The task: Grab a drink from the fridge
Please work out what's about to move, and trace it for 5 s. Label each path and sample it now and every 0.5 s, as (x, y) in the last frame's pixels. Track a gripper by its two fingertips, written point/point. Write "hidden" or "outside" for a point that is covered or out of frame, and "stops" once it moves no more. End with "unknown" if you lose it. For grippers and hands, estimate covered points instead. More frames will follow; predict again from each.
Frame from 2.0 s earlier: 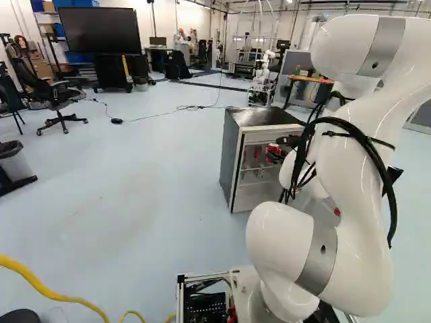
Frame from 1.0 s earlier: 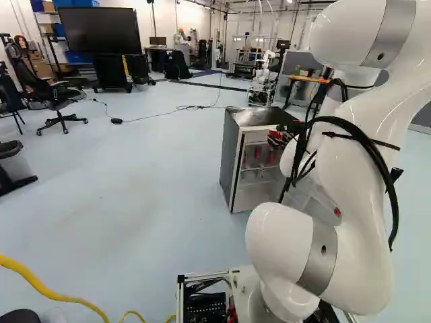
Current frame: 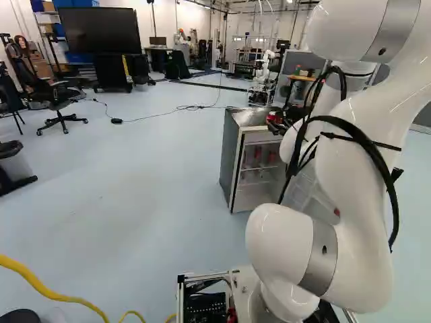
red soda can: (274, 122) (271, 117) (267, 113) (267, 112) (268, 114) (269, 116) stops
robot gripper: (267, 120)/(281, 117) (264, 115)/(278, 113) (261, 111)/(274, 109) (261, 110)/(274, 108) (262, 112)/(274, 110) (263, 114)/(275, 113) (260, 116)/(274, 114) (256, 116)/(278, 114) (255, 116)/(280, 114) (260, 114)/(286, 112) (269, 111)/(296, 110)

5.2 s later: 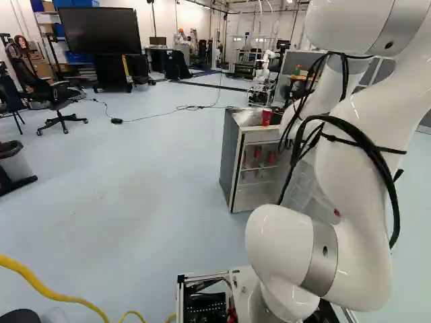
robot gripper: (273, 110)/(301, 109) (290, 111)/(317, 110) (305, 112)/(332, 112) (318, 113)/(345, 114) (330, 115)/(357, 118) (341, 118)/(367, 122) (351, 122)/(378, 128) (360, 133)/(386, 140) (364, 145)/(391, 152) (367, 157)/(392, 164) (368, 166)/(391, 174)

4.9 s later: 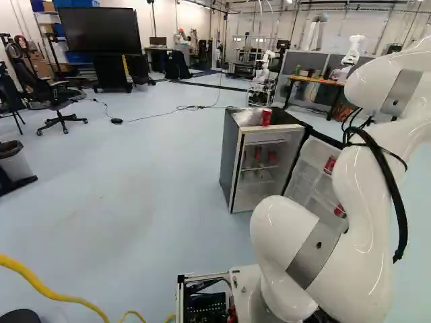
black mini fridge door: (334, 188) (334, 188) (334, 188) (334, 188) (333, 188) (330, 190) (325, 192) (318, 193) (309, 193) (301, 194) (293, 193)
robot gripper: (368, 165)/(391, 172) (367, 172)/(390, 180) (366, 173)/(389, 181) (363, 172)/(388, 180) (360, 171)/(385, 179) (356, 170)/(382, 179) (350, 168)/(376, 177) (343, 167)/(370, 175) (335, 166)/(362, 174) (327, 164)/(355, 172) (318, 165)/(347, 172)

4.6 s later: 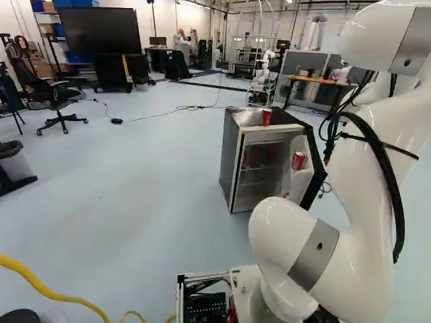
black mini fridge door: (299, 194) (292, 193) (284, 192) (279, 191) (274, 189) (272, 186) (270, 183) (268, 181) (268, 178) (268, 175) (267, 173)
robot gripper: (325, 164)/(354, 172) (316, 165)/(345, 172) (307, 166)/(337, 172) (298, 166)/(328, 172) (287, 165)/(321, 169) (278, 162)/(311, 167) (268, 160)/(300, 165) (262, 156)/(293, 161) (258, 152)/(288, 156) (256, 151)/(285, 156) (256, 150)/(284, 156)

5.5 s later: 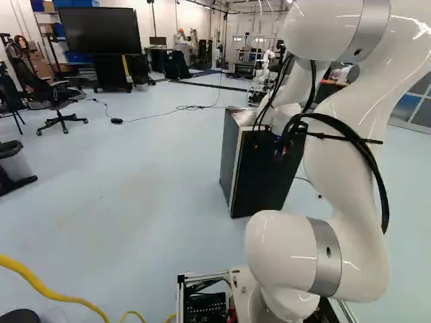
robot gripper: (256, 147)/(283, 153) (256, 146)/(282, 153) (257, 147)/(283, 154) (259, 147)/(284, 159) (262, 144)/(284, 157) (261, 136)/(284, 147) (257, 127)/(283, 134) (255, 121)/(281, 124) (255, 118)/(280, 119) (255, 116)/(278, 117) (257, 114)/(276, 115)

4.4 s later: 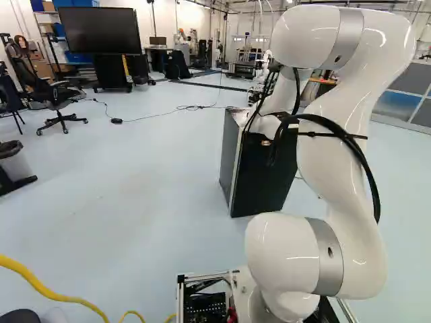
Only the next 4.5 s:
robot gripper: (255, 116)/(279, 117) (256, 115)/(276, 115) (258, 113)/(274, 113) (259, 112)/(272, 112) (257, 111)/(270, 111) (255, 110)/(268, 110) (251, 112)/(264, 112) (244, 118)/(258, 118) (237, 129)/(252, 129) (233, 136)/(249, 136)

